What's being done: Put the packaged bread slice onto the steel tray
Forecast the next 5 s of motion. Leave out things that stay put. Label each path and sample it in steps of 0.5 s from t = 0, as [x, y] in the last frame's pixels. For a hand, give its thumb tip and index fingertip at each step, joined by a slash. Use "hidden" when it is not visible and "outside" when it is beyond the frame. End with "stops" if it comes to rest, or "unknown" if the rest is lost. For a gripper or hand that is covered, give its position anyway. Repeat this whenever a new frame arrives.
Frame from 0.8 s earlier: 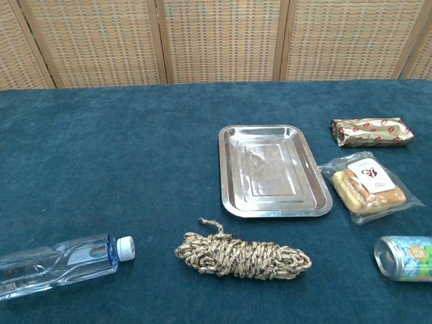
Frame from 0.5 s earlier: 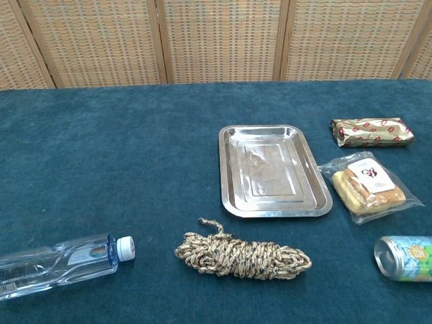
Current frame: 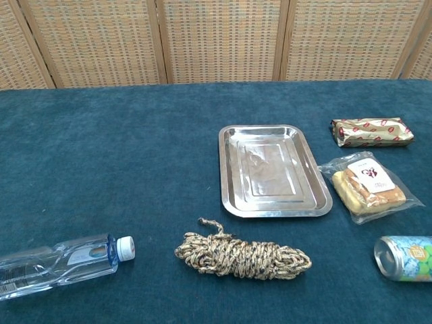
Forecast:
packaged bread slice: [369, 188] [369, 188] [369, 188] [369, 188] [369, 188] [369, 188] [369, 188] [370, 191] [366, 188] [358, 176] [326, 163]
grey robot hand: outside outside [431, 169]/[410, 107] [431, 187]/[382, 124] [420, 203]/[364, 138] [403, 211]/[350, 147] [396, 218]/[345, 155] [394, 216]/[352, 165] [392, 208]/[348, 162] [384, 194]/[339, 149] [351, 179]/[307, 138]

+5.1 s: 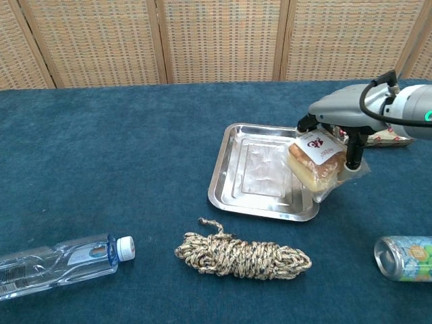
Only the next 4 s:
packaged bread slice: [319, 161] [285, 149] [267, 151] [262, 156] [265, 163] stops
grey robot hand: [344, 176]/[299, 136] [308, 164]/[267, 126] [288, 163]/[249, 128] [285, 163]/[244, 131] [307, 159]/[257, 115] [393, 145]/[331, 90] outside outside outside

